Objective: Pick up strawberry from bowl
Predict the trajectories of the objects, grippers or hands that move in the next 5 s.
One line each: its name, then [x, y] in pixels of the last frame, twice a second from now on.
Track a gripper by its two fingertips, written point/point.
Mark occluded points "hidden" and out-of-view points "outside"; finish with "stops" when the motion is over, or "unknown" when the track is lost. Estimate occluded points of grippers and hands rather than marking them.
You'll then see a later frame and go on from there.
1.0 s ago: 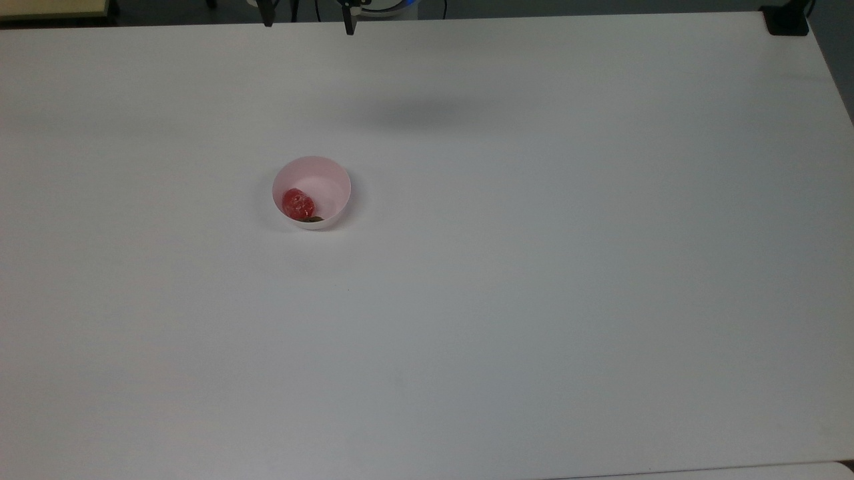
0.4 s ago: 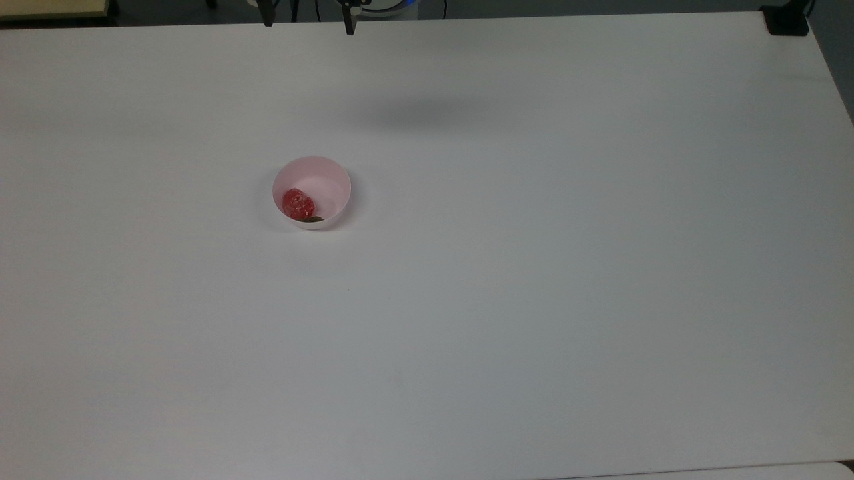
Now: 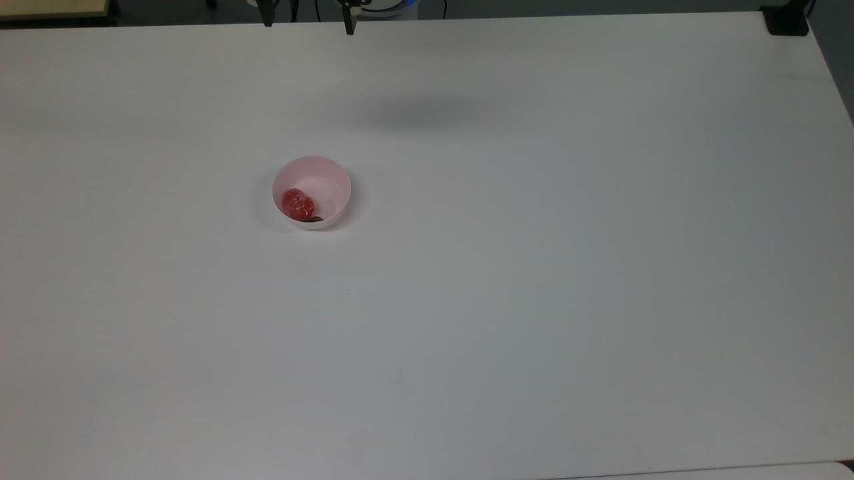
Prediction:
black robot gripper: [268, 25]/[351, 33] [237, 54]/[317, 48] [236, 136]/[304, 128] [251, 171]/[311, 166] [271, 192]/[325, 188] [283, 208]/[330, 205] [289, 213]/[329, 210] [291, 209]/[327, 205] [287, 202]/[328, 201] [288, 199]/[315, 200] [286, 196]/[314, 198]

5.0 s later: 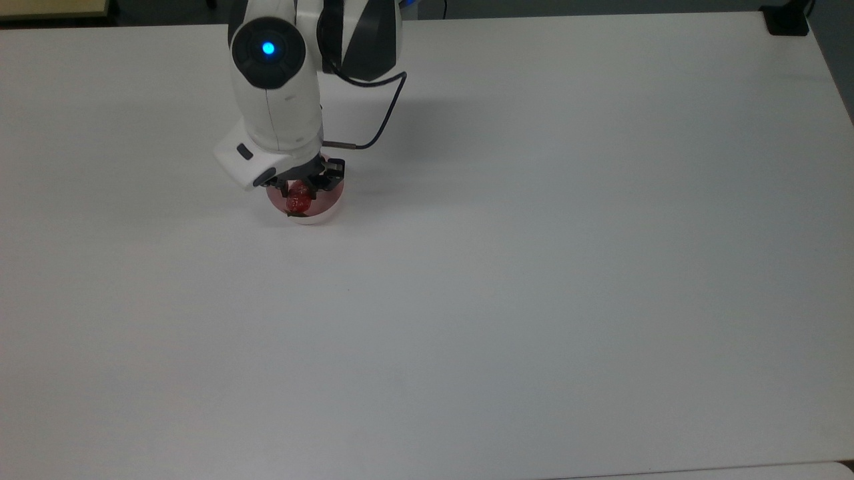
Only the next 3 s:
red strawberry: [299, 199] [295, 186] [228, 170] [181, 185] [183, 202] stops
black robot gripper: [286, 196]/[314, 197] [281, 181]/[311, 183] [216, 162]/[244, 166] [167, 177]/[195, 181] [157, 189]/[197, 194] [129, 154]/[197, 167] [169, 64]/[243, 83]

